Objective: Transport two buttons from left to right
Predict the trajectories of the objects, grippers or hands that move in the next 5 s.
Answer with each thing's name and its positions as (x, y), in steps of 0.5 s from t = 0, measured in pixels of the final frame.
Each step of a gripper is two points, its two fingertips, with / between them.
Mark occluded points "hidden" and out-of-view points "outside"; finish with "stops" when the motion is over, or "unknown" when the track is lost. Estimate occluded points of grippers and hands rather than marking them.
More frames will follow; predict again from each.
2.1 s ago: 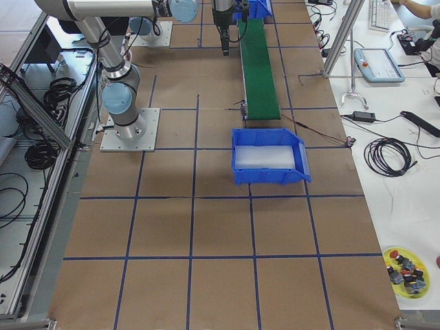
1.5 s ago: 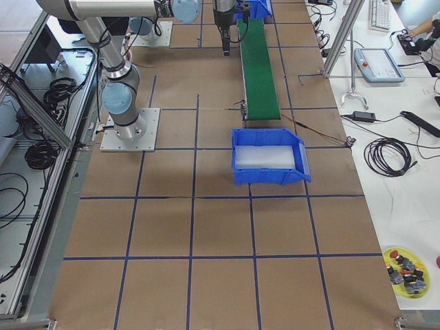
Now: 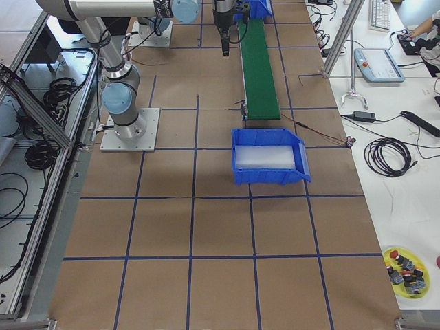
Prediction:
robot's left gripper: outside outside outside outside outside/(235, 7) (234, 4)/(235, 11) (233, 6)/(234, 13) (233, 9)/(233, 12) outside/(236, 2) outside outside

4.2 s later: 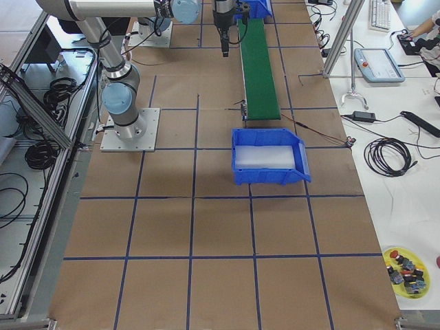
yellow-capped push button: hidden hidden hidden (254, 8) (254, 22) (253, 27) (253, 30) (254, 32) (254, 35) (255, 37) (255, 39)
robot's left gripper: outside outside outside (254, 14)/(254, 18) (254, 26)/(254, 30) (253, 28)/(254, 32) (254, 22)/(255, 29) outside/(254, 5) outside outside outside

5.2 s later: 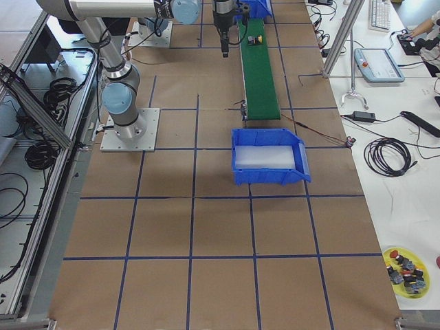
yellow-capped push button: (255, 40) (255, 42) (256, 45) (256, 47) (256, 50) (256, 52) (257, 55) (257, 58) (258, 60) (258, 62) (259, 65)
robot's left gripper: outside outside outside (247, 1)/(248, 8) (247, 4)/(247, 11) (247, 6)/(247, 12) (247, 8)/(247, 11) outside outside outside outside

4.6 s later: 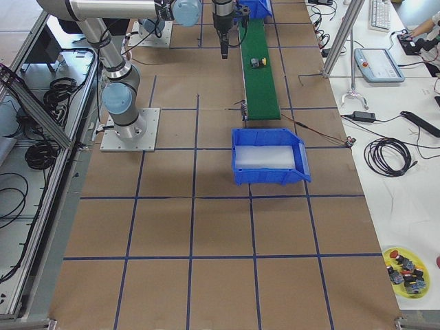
yellow-capped push button: (258, 63) (259, 66) (259, 69) (260, 72) (260, 74) (261, 76) (261, 81) (262, 84) (262, 87) stops
red-capped push button: hidden hidden (254, 4) (253, 12) (253, 19) (253, 24) hidden hidden hidden (253, 28) hidden
robot's left gripper: outside outside (252, 5)/(253, 9) (252, 15)/(252, 18) (251, 18)/(251, 22) (251, 19)/(251, 23) (251, 19)/(252, 24) (252, 10)/(254, 19) outside/(250, 6) outside outside
robot's right gripper: (225, 44)/(225, 59) (223, 46)/(224, 60) (223, 46)/(224, 61) (224, 46)/(224, 60) (228, 50)/(229, 64) (249, 62)/(251, 76) (261, 71)/(263, 85) (267, 75)/(269, 89) (264, 81)/(266, 95) (263, 86)/(265, 98) (264, 90)/(265, 96)

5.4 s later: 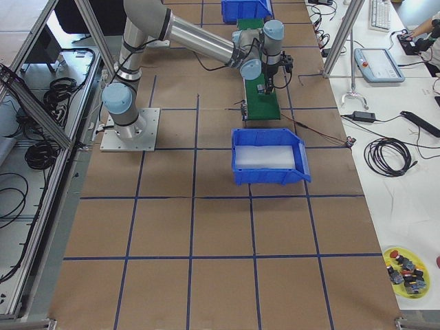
yellow-capped push button: (265, 89) (265, 111) (265, 134) (260, 145) (255, 152) (251, 158) stops
red-capped push button: hidden hidden (254, 37) (255, 39) (255, 41) (255, 44) (256, 46) (256, 48) (256, 51) (256, 54) (257, 57)
robot's right gripper: (271, 87)/(272, 92) (277, 100)/(279, 106) (270, 133)/(272, 140) (261, 150)/(263, 157) (256, 156)/(258, 163) (252, 157)/(254, 164) (252, 156)/(254, 165) (256, 149)/(259, 165) (263, 133)/(267, 150) (277, 86)/(280, 103) (267, 61)/(268, 76)

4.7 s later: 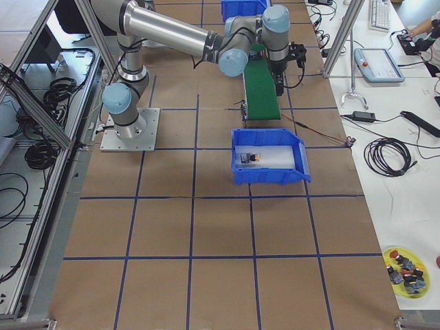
red-capped push button: (256, 55) (257, 58) (258, 61) (258, 64) (259, 66) (259, 69) (259, 72) (260, 76) (260, 78) (261, 81) (261, 84)
robot's right gripper: (274, 67)/(275, 83) (266, 62)/(266, 77) (264, 66)/(264, 81) (265, 69)/(266, 83) (266, 69)/(266, 83) (265, 69)/(266, 83) (262, 68)/(262, 82) (262, 67)/(263, 81) (263, 69)/(263, 83) (264, 71)/(264, 85) (262, 77)/(262, 90)

